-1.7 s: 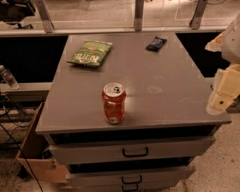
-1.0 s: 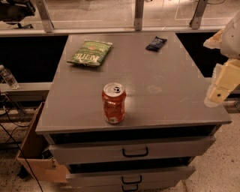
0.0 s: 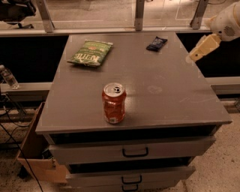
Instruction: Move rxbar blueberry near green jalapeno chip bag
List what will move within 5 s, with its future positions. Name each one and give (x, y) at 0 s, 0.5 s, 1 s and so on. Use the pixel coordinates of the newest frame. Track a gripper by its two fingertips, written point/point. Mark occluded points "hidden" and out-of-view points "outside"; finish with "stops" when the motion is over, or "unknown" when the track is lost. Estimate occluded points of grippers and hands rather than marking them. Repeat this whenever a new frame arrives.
dark blue rxbar blueberry: (156, 44) (156, 44) (156, 44) (156, 44) (156, 44) (156, 44) (156, 44) (156, 44) (153, 44) (151, 45) (152, 46)
robot gripper with yellow fingers: (189, 60)/(205, 23) (187, 59)/(205, 22) (180, 57)/(200, 23) (171, 54)/(193, 27) (163, 50)/(185, 33) (157, 48)/(177, 37) (151, 48)/(171, 38) (146, 47)/(165, 39) (147, 46)/(157, 41) (148, 45)/(151, 43) (151, 44)/(152, 42)

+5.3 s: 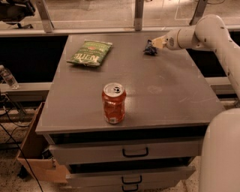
dark blue rxbar blueberry: (151, 47) (151, 48) (151, 48) (151, 48) (151, 48) (151, 48) (151, 48) (150, 48) (145, 49) (144, 48) (143, 48)
robot gripper with yellow fingers: (153, 43)/(153, 41) (155, 36)/(155, 33) (155, 36)/(155, 33) (154, 40)/(154, 37) (151, 45)/(155, 40) (146, 52)/(157, 42) (141, 59)/(159, 44) (141, 57)/(156, 45) (141, 55)/(150, 48) (142, 54)/(147, 49) (142, 54)/(147, 49)

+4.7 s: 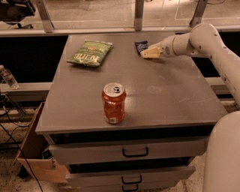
robot gripper with yellow fingers: (142, 54)/(147, 49) (142, 54)/(147, 49) (142, 54)/(147, 49) (142, 54)/(147, 49) (142, 54)/(147, 49) (144, 49)/(148, 45) (141, 51)/(153, 43) (136, 54)/(157, 43) (137, 53)/(152, 44) (140, 51)/(147, 45) (142, 47)/(144, 45)

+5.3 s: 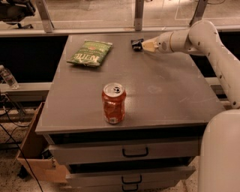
dark blue rxbar blueberry: (138, 45) (140, 42) (139, 41) (135, 43) (128, 46) (120, 49) (114, 52) (114, 53) (114, 53) (114, 58) (114, 58)
robot gripper with yellow fingers: (143, 45)/(143, 43) (144, 39)/(145, 37) (143, 37)/(143, 35) (138, 41)/(138, 38) (131, 44)/(131, 42) (124, 47)/(124, 45) (118, 50)/(118, 47) (118, 50)/(118, 47) (118, 50)/(118, 47) (122, 52)/(123, 41) (134, 53)/(138, 30)

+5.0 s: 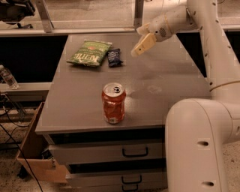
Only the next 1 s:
robot gripper with yellow fingers: (134, 53)/(138, 30) (149, 43)/(160, 16) (171, 30)/(186, 0)

